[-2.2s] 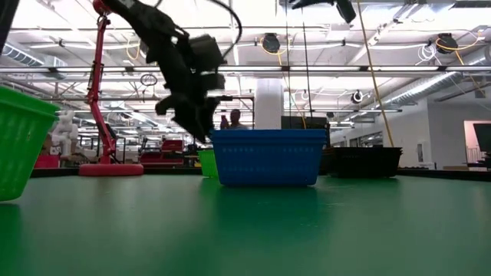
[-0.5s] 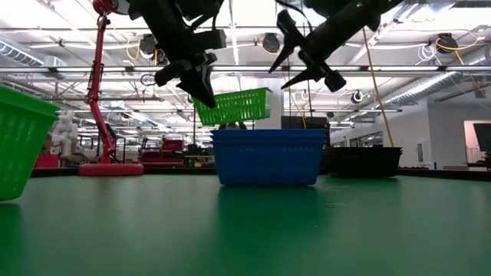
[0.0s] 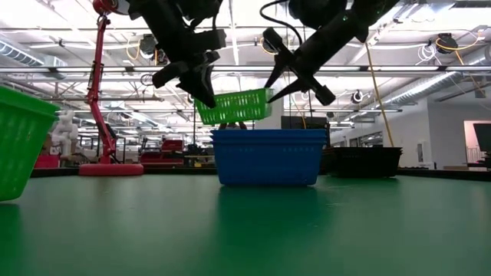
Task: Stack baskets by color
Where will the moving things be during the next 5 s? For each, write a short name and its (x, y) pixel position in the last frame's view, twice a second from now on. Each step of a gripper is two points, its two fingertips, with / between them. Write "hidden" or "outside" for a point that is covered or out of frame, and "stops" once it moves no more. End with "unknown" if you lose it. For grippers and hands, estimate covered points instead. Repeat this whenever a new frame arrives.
green plastic basket: (233, 107) (232, 94) (233, 88) (233, 85) (230, 84) (227, 82) hidden hidden hidden hidden (15, 2)
robot's left gripper: (216, 106)/(215, 106) (224, 94)/(220, 96) (226, 25)/(228, 18) (244, 66)/(242, 69) (240, 76)/(239, 77) (237, 78)/(237, 78) (205, 38)/(205, 38) outside outside outside outside
robot's right gripper: (263, 95)/(269, 102) (264, 95)/(265, 96) (265, 95)/(266, 95) (267, 95)/(267, 96) (268, 97)/(268, 97) (265, 94)/(266, 95) (255, 35)/(262, 55) outside/(264, 19) outside outside outside

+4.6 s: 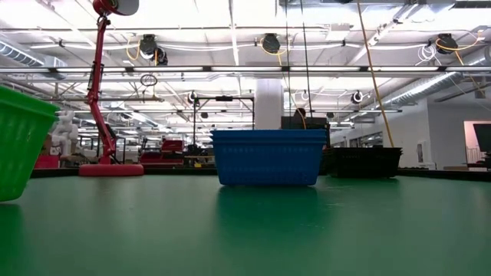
green plastic basket: hidden (21, 5) (18, 23) (14, 41) (14, 70) (12, 110) (11, 126) stops
robot's left gripper: outside outside outside outside outside outside outside outside outside (183, 9)/(183, 8) (177, 28)/(177, 28)
robot's right gripper: outside outside outside outside outside outside outside outside outside outside (374, 20)/(374, 20)

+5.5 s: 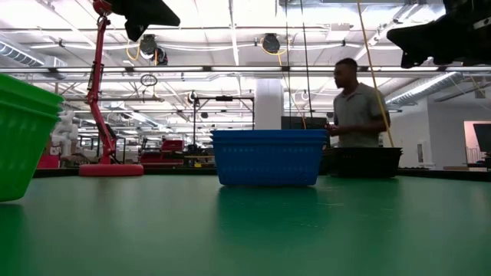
robot's left gripper: (181, 23)/(181, 22) (181, 23)/(181, 23) (180, 24)/(180, 24) (179, 31)/(179, 31) (153, 48)/(153, 48) (127, 62)/(127, 62) (118, 65)/(117, 65) (112, 62)/(112, 61) stops
robot's right gripper: (390, 33)/(390, 33) (393, 37)/(393, 37) (391, 64)/(391, 64) stops

